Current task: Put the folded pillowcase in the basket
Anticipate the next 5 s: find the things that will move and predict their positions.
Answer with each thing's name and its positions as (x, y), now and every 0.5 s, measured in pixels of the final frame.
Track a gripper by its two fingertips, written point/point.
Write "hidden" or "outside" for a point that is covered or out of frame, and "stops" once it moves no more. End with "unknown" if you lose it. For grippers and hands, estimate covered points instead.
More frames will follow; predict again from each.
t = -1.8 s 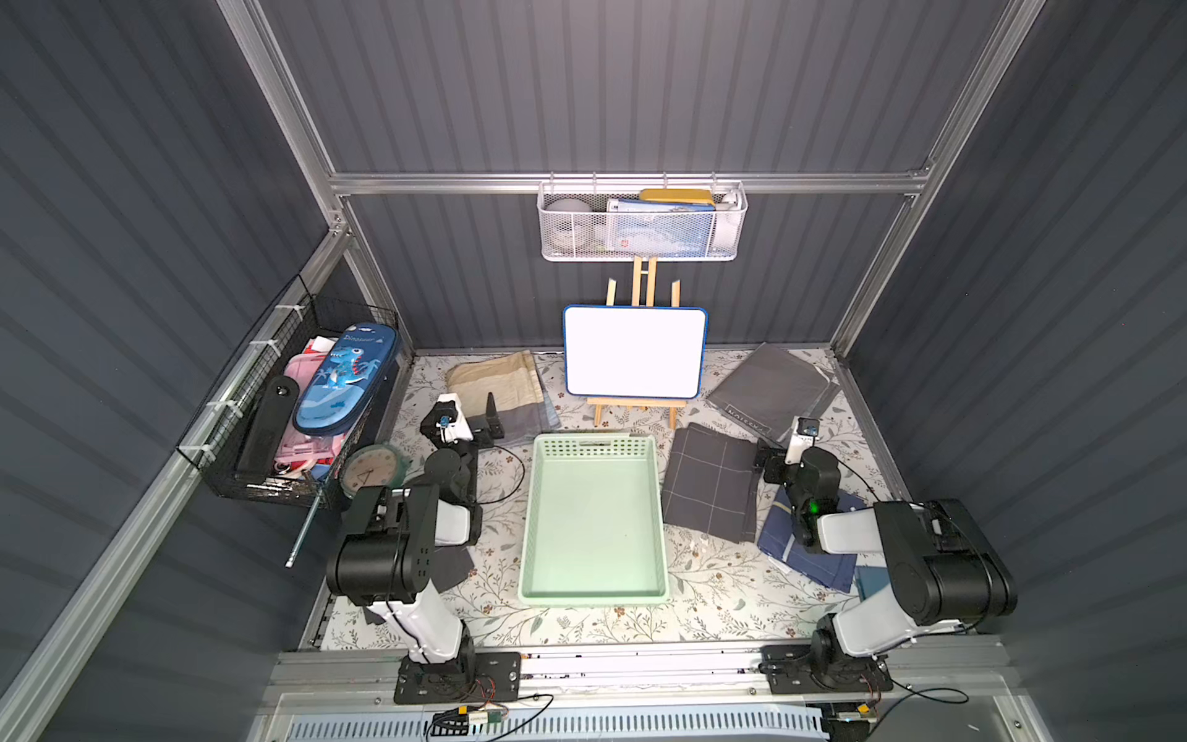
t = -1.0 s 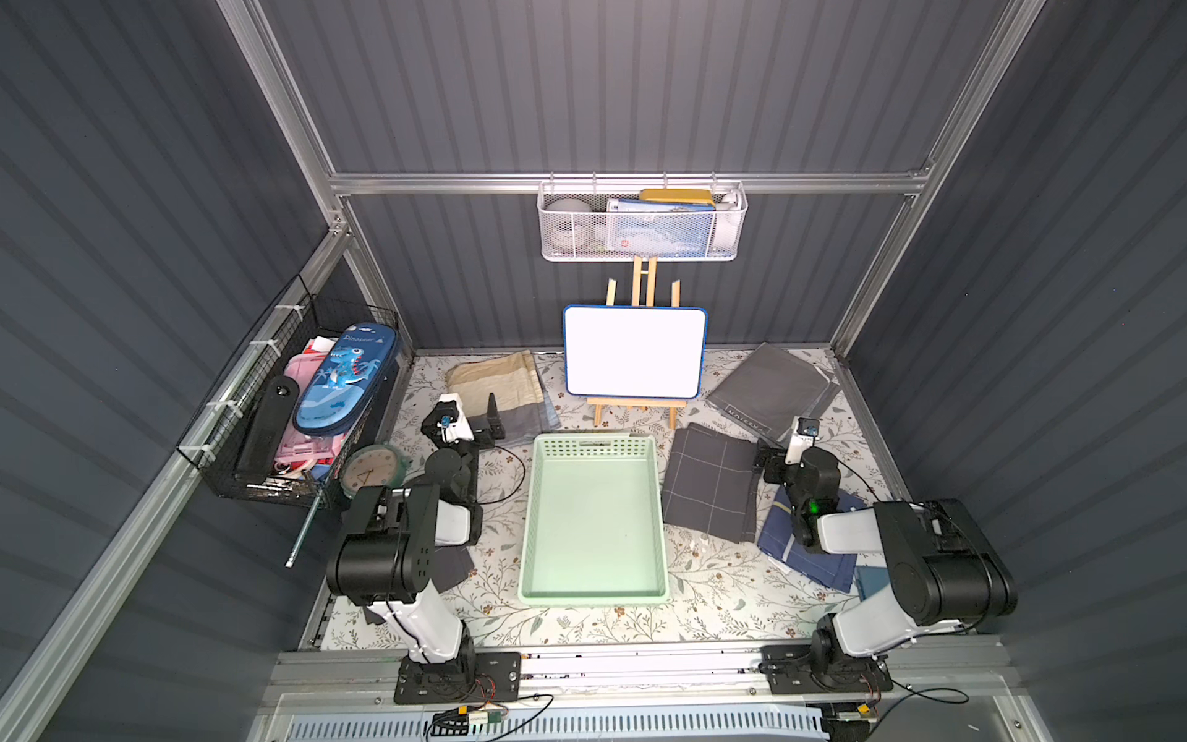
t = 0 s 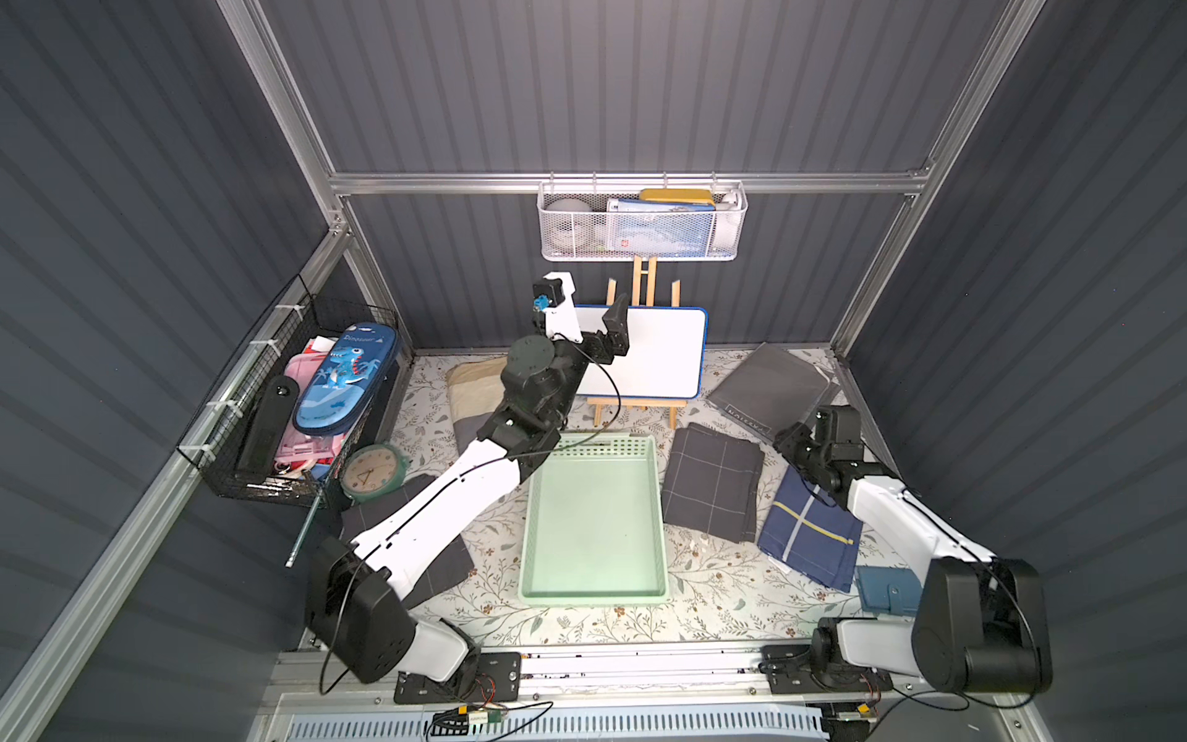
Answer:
light green plastic basket: (593, 518) (593, 518) (591, 517) (578, 513) (566, 509) stops
dark grey checked pillowcase: (712, 480) (712, 480) (712, 481) (711, 482) (711, 483) (710, 484) (709, 485) (709, 486) (712, 488) (711, 507) (710, 515)
robot's left gripper: (575, 295)/(623, 299) (696, 376)/(696, 376) (635, 353)/(635, 353) (610, 365)/(612, 364) (622, 371)/(622, 371) (651, 360)/(659, 359) (657, 362)/(670, 361) (649, 366)/(664, 364) (640, 371)/(657, 370) (642, 382)/(659, 381) (659, 437)/(688, 432)
robot's right gripper: (777, 434)/(792, 449) (733, 460)/(738, 463) (648, 540)/(664, 543) (606, 530)/(625, 530) (676, 509)/(680, 509) (689, 500)/(689, 500) (682, 525)/(683, 525) (698, 549)/(699, 549) (687, 514)/(687, 514) (706, 558)/(706, 558) (735, 502)/(754, 505)

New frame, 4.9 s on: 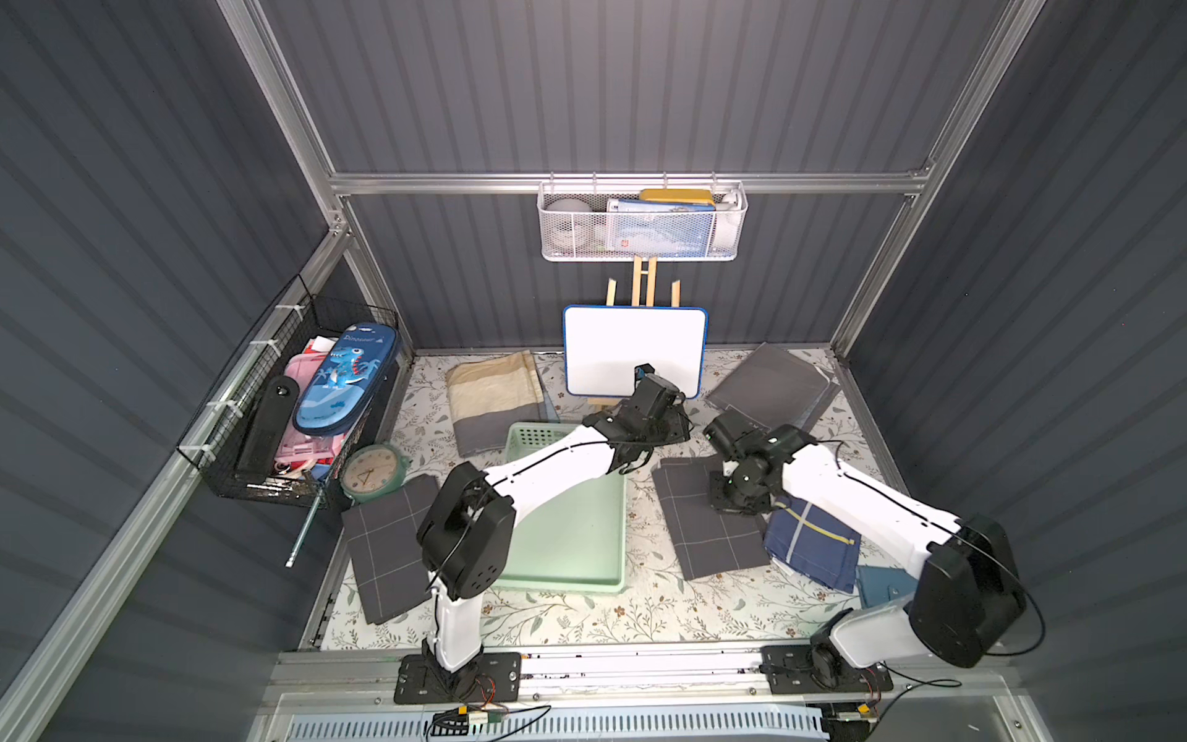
dark grey checked pillowcase: (710, 516) (710, 515) (710, 514) (711, 514) (711, 513) (697, 496) (687, 483) (689, 482) (695, 471) (655, 459) (576, 485)
robot's left gripper: (661, 422)/(687, 418) (661, 477)/(686, 470) (646, 471)/(671, 460) (653, 472)/(677, 463) (665, 469)/(667, 468) (658, 432)/(660, 431) (644, 442)/(645, 442) (647, 438)/(648, 438) (662, 416)/(664, 416) (648, 395)/(649, 394) (546, 420)/(548, 419)
robot's right gripper: (718, 508)/(728, 509) (754, 503)/(778, 510) (751, 510)/(774, 516) (749, 512)/(772, 518) (747, 519)/(770, 525) (741, 517)/(765, 523) (723, 509)/(746, 515) (725, 515)/(728, 516) (733, 500)/(736, 501) (688, 496)/(691, 496) (599, 517)/(601, 517)

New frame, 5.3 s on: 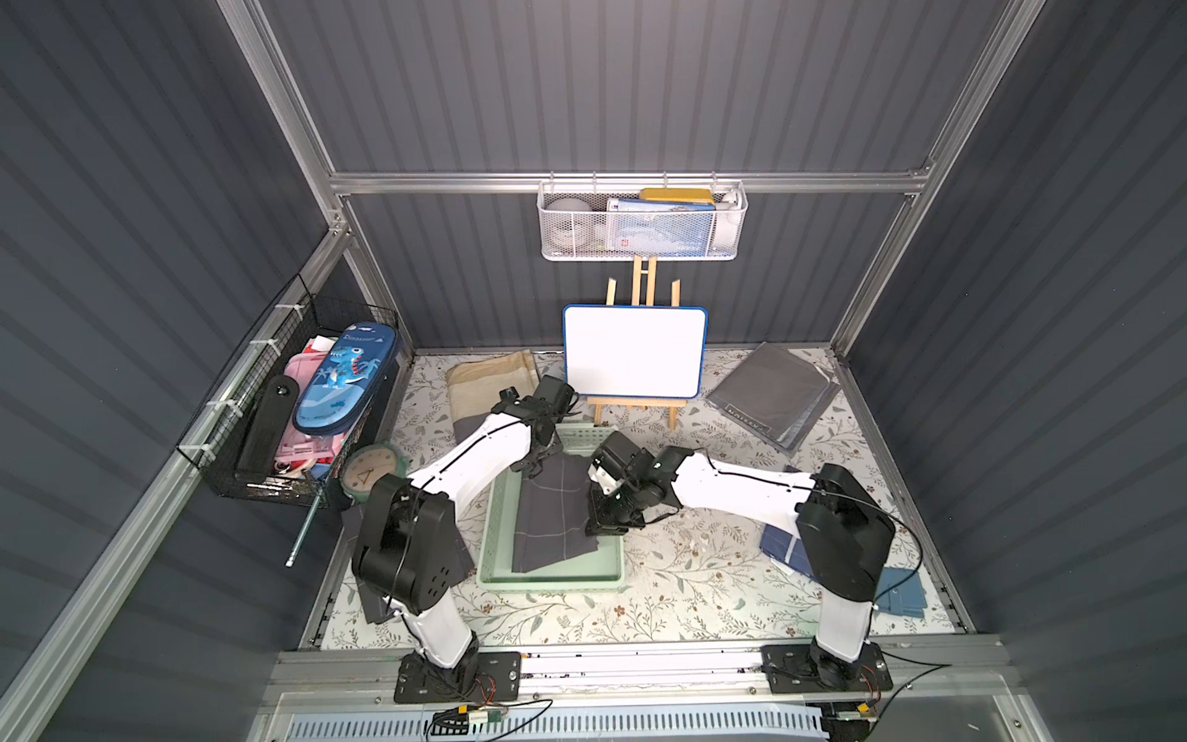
navy pillowcase with yellow stripe: (814, 529) (814, 529) (814, 529) (814, 529) (812, 528) (780, 517) (733, 527) (714, 534) stops
robot's left gripper: (526, 451)/(528, 451) (524, 454)/(535, 449) (516, 428)/(536, 419) (581, 388)/(601, 381) (645, 400)/(665, 397) (653, 406)/(674, 403) (654, 405)/(675, 403) (675, 420)/(696, 419) (678, 455)/(699, 456) (663, 467)/(686, 466) (658, 475)/(678, 474)
robot's right gripper: (588, 533)/(590, 533) (575, 541)/(584, 541) (582, 532)/(606, 530) (711, 481)/(721, 485) (774, 514)/(793, 525) (757, 513)/(775, 524) (681, 536)/(697, 542) (734, 516)/(747, 520) (748, 521)/(762, 526) (745, 507)/(760, 514) (754, 531)/(777, 544)

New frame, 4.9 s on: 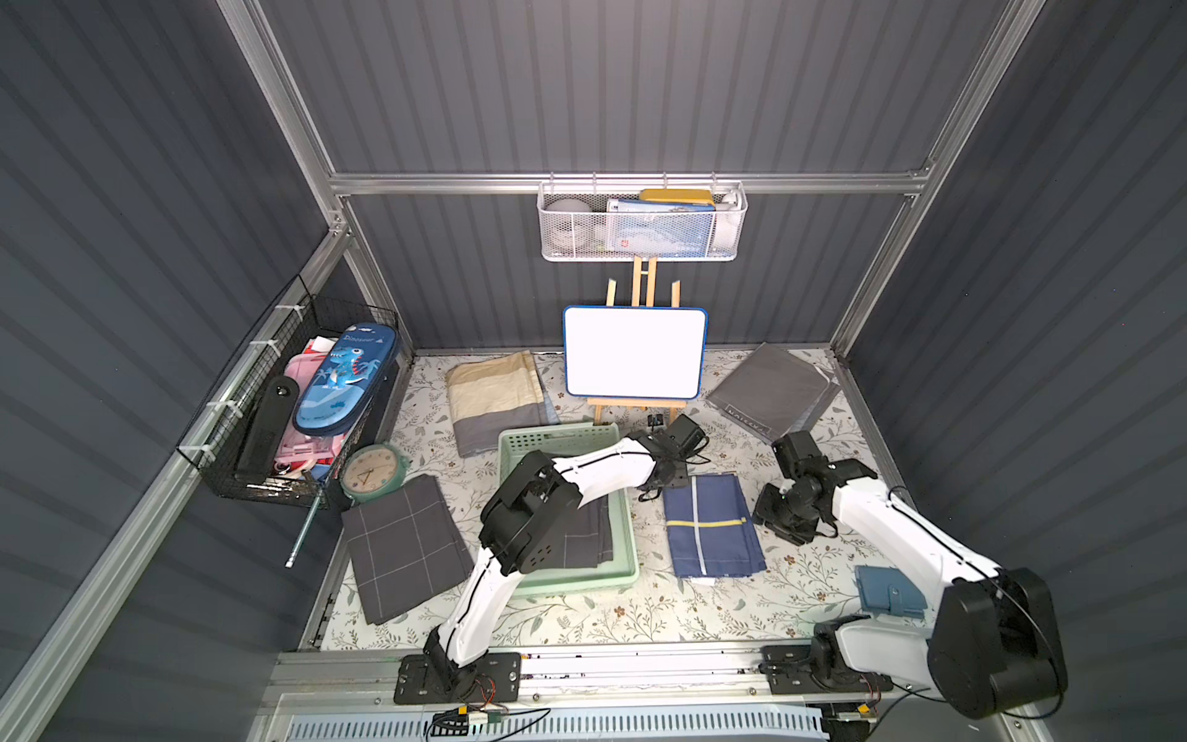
navy pillowcase with yellow stripe: (712, 525) (714, 529) (712, 532) (709, 532) (711, 500) (657, 481) (595, 497) (567, 506) stops
robot's left gripper: (656, 475)/(676, 474) (669, 479)/(686, 478) (675, 479)/(680, 479) (677, 479)/(677, 479) (691, 439)/(691, 439) (632, 424)/(632, 424) (561, 439)/(561, 439) (532, 446)/(532, 446) (522, 458)/(536, 453) (516, 442)/(542, 431) (626, 410)/(626, 410)
robot's right gripper: (754, 520)/(776, 532) (749, 547)/(773, 560) (745, 561)/(760, 570) (746, 561)/(747, 561) (746, 522)/(746, 522) (691, 496)/(692, 496) (617, 503)/(618, 503) (585, 516)/(586, 516) (578, 522)/(591, 525) (611, 505)/(633, 507) (763, 421)/(763, 421)

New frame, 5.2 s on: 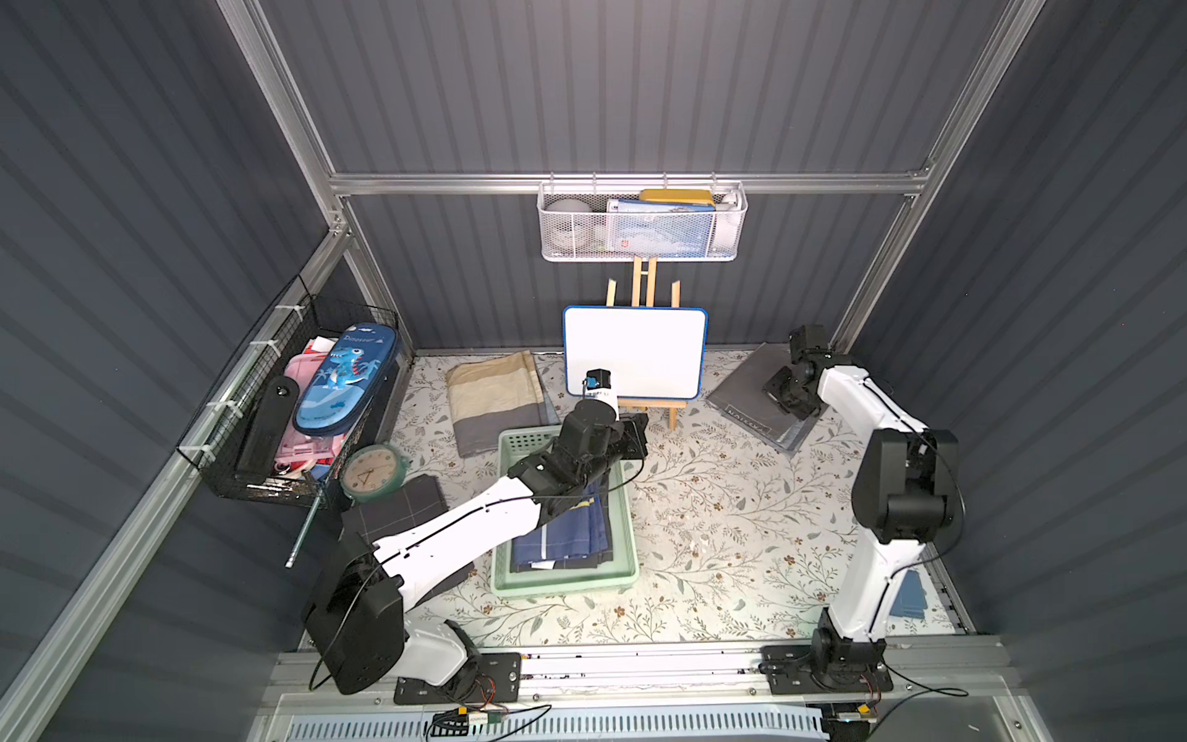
plain grey pillowcase with lettering: (773, 395) (769, 415) (761, 459) (759, 481) (756, 490) (748, 512) (743, 524) (738, 517) stops
robot's left gripper: (644, 415)/(644, 415) (645, 404)/(645, 404) (644, 401)/(644, 401) (620, 405)/(620, 405) (616, 406)/(616, 406) (626, 411)/(644, 408) (663, 439)/(693, 436) (671, 465)/(704, 462) (664, 459)/(694, 455) stops
robot's right gripper: (776, 403)/(777, 403) (766, 433)/(766, 433) (755, 515)/(756, 515) (760, 434)/(760, 434) (726, 467)/(726, 467) (709, 501)/(709, 501) (750, 531)/(751, 531) (739, 521)/(739, 521) (741, 500)/(741, 500) (762, 506)/(763, 506) (765, 506)/(765, 506)

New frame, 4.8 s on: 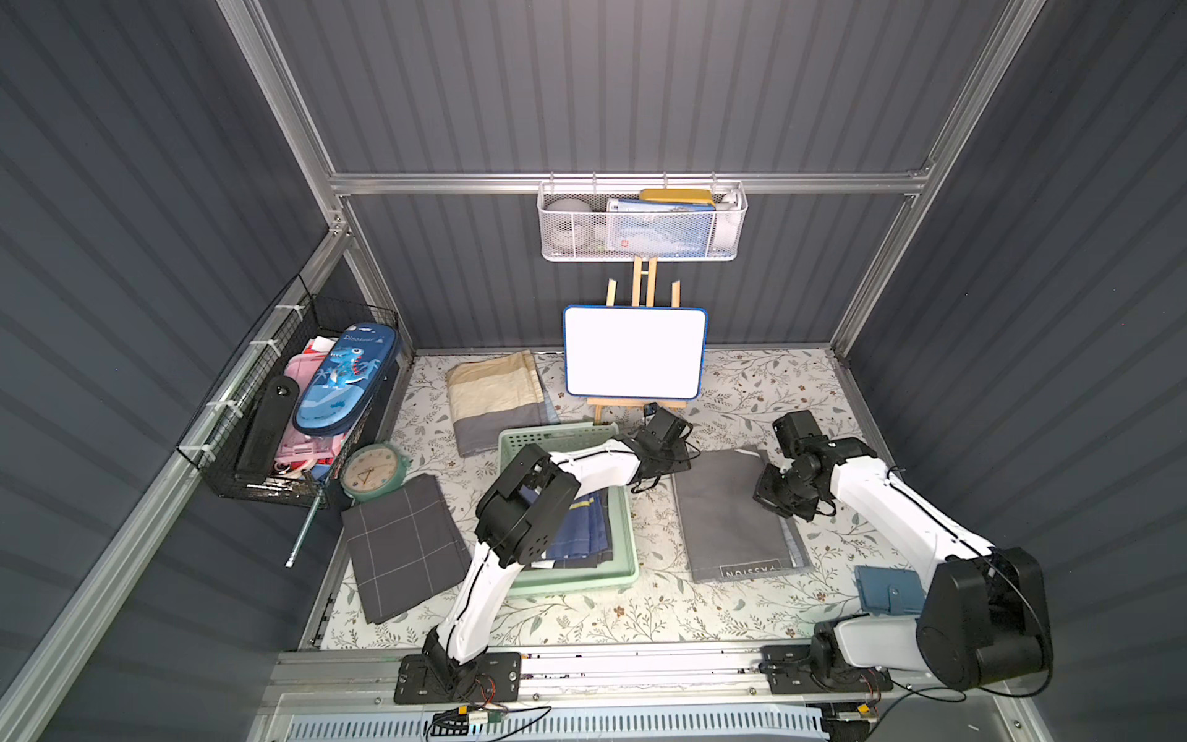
plain grey pillowcase with lettering: (736, 514) (736, 512) (722, 502) (715, 496) (711, 494) (707, 489) (698, 470) (665, 459) (606, 476) (561, 502) (551, 510)
robot's left gripper: (666, 459)/(687, 455) (682, 454)/(682, 454) (667, 435)/(668, 435) (656, 443)/(657, 443) (659, 436)/(659, 436) (663, 428)/(663, 428) (666, 400)/(666, 400) (643, 371)/(643, 371) (568, 412)/(568, 411) (528, 425)/(528, 425) (519, 439)/(519, 439)
robot's right gripper: (766, 506)/(766, 506) (767, 506)/(767, 506) (756, 511)/(783, 524) (761, 527)/(791, 539) (756, 534)/(773, 543) (752, 535)/(753, 536) (741, 508)/(743, 509) (711, 481)/(713, 482) (633, 493)/(635, 493) (594, 524)/(596, 524) (592, 531)/(594, 531)

